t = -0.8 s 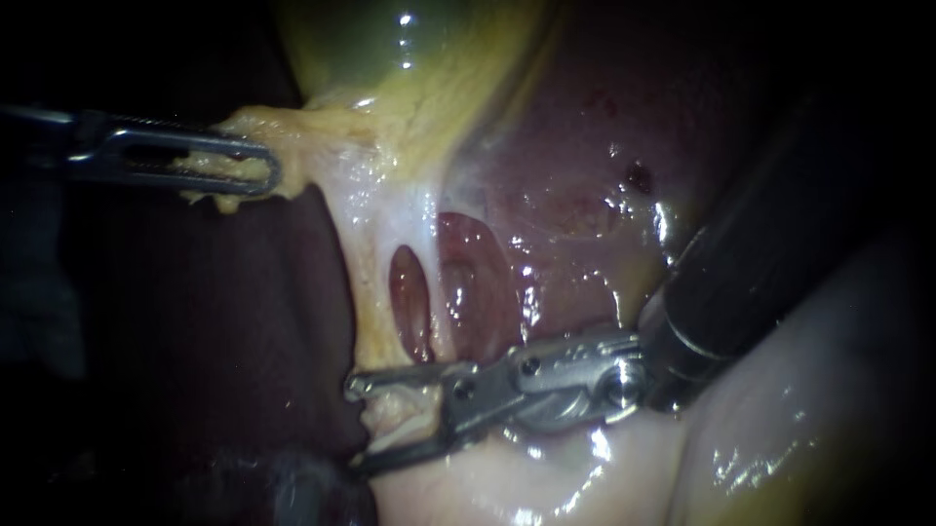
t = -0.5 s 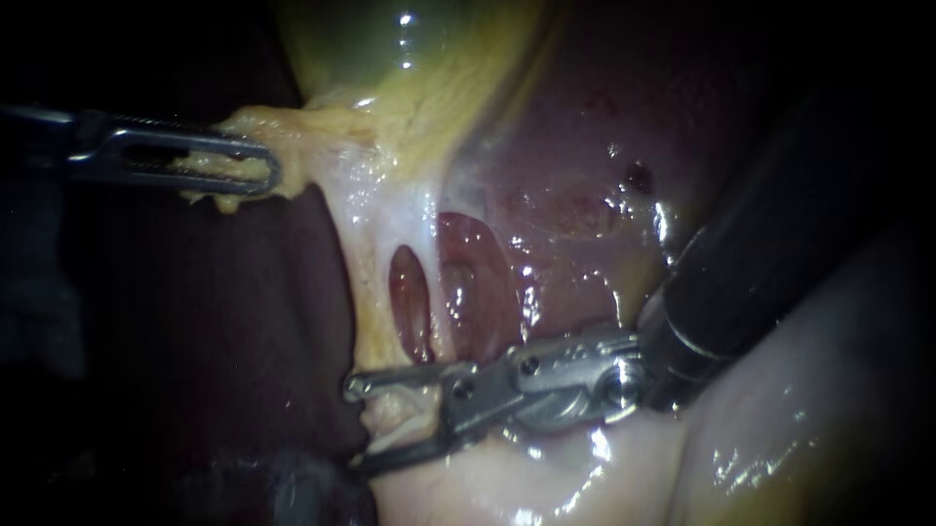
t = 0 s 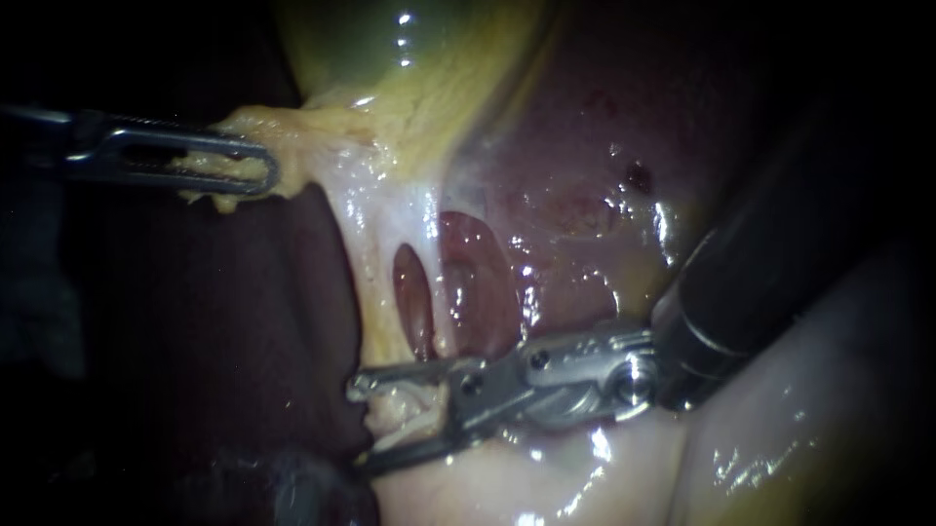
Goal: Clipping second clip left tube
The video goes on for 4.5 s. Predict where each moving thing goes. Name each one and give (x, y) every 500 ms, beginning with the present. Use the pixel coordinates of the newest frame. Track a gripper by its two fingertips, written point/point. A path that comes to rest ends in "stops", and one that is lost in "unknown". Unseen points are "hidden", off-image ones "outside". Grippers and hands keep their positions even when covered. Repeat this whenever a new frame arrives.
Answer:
white surgical clip: (407, 421) (445, 377) (445, 360) (423, 357) (395, 364) (371, 378) (355, 387) (341, 394) (337, 389) (333, 384)
pale yellowish tissue tube: (379, 308) (373, 304) (373, 304) (372, 304) (370, 305) (365, 308) (356, 311) stops
right gripper: (351, 386)/(358, 468) (396, 340)/(395, 428) (401, 323)/(394, 409) (386, 322)/(368, 403) (357, 333)/(339, 407) (323, 349)/(318, 419) (304, 357)/(299, 429) (287, 365)/(283, 433) (283, 370)/(282, 413) (278, 376)/(281, 393)

